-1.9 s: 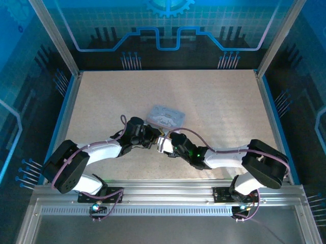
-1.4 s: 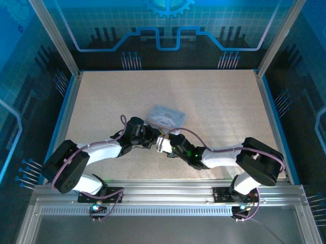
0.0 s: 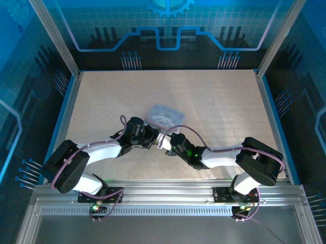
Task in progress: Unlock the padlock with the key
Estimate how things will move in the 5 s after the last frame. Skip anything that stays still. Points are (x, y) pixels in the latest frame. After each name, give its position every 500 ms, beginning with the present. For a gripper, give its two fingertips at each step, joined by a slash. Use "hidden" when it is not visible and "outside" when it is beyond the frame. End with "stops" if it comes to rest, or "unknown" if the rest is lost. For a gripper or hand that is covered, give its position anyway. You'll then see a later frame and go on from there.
light blue tin box: (165, 120) (165, 120) (165, 121) (165, 121) (165, 121) (165, 122) (165, 122) (164, 122) (162, 122) (159, 123) (159, 123)
robot's left gripper: (161, 136)/(162, 135) (161, 137)/(161, 136) (162, 140)/(162, 139) (159, 142)/(163, 137) (150, 141)/(155, 134) (138, 138)/(145, 130) (138, 127)/(147, 120) (143, 123)/(153, 118) (143, 129)/(151, 124) (141, 134)/(149, 129) (141, 134)/(149, 129)
robot's right gripper: (165, 137)/(165, 137) (165, 139)/(165, 139) (165, 143)/(165, 143) (165, 144)/(165, 144) (167, 144)/(167, 144) (167, 145)/(167, 145) (168, 145)/(171, 145) (168, 141)/(173, 140) (168, 134)/(173, 133) (168, 131)/(174, 130) (167, 136)/(172, 136)

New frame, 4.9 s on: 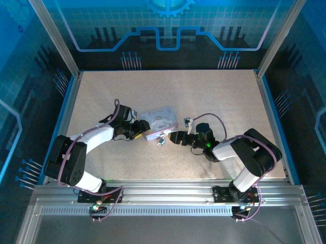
small teal padlock: (162, 140) (161, 140) (161, 140) (161, 140) (161, 140) (162, 139) (164, 139) (167, 138) (175, 138) (187, 143) (193, 152)
small silver key: (159, 144) (159, 144) (159, 144) (159, 143) (159, 143) (160, 143) (162, 142) (165, 141) (173, 141) (185, 148) (193, 157)
robot's left gripper: (141, 134)/(149, 129) (141, 134)/(149, 130) (141, 134)/(149, 129) (141, 135)/(149, 130) (141, 135)/(149, 130) (140, 137)/(148, 132) (140, 138)/(148, 132) (137, 139)/(146, 133) (127, 132)/(139, 125) (121, 130)/(135, 125) (120, 131)/(135, 126)
robot's right gripper: (169, 135)/(174, 134) (163, 139)/(168, 139) (162, 137)/(165, 137) (162, 137)/(164, 137) (163, 137)/(163, 137) (165, 136)/(165, 136) (167, 135)/(167, 135) (171, 136)/(171, 136) (177, 134)/(177, 134) (189, 139)/(189, 139) (195, 150)/(195, 150)

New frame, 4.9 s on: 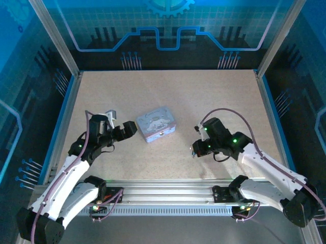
small teal padlock: (193, 152) (192, 155) (191, 157) stops
small silver key: (194, 157) (193, 159) (192, 162) stops
robot's left gripper: (120, 131)/(135, 126) (120, 132)/(134, 127) (119, 133)/(134, 128) (119, 133)/(135, 128) (119, 131)/(134, 126) (116, 125)/(132, 120) (107, 117)/(124, 112) (98, 115)/(116, 110) (98, 119)/(116, 114) stops
robot's right gripper: (194, 148)/(194, 148) (195, 156)/(195, 156) (190, 155)/(190, 155) (187, 157)/(189, 156) (187, 151)/(191, 149) (193, 135)/(200, 132) (207, 121)/(220, 117) (210, 121)/(228, 117) (212, 117)/(229, 114) (206, 119)/(221, 114) (208, 115)/(224, 111)

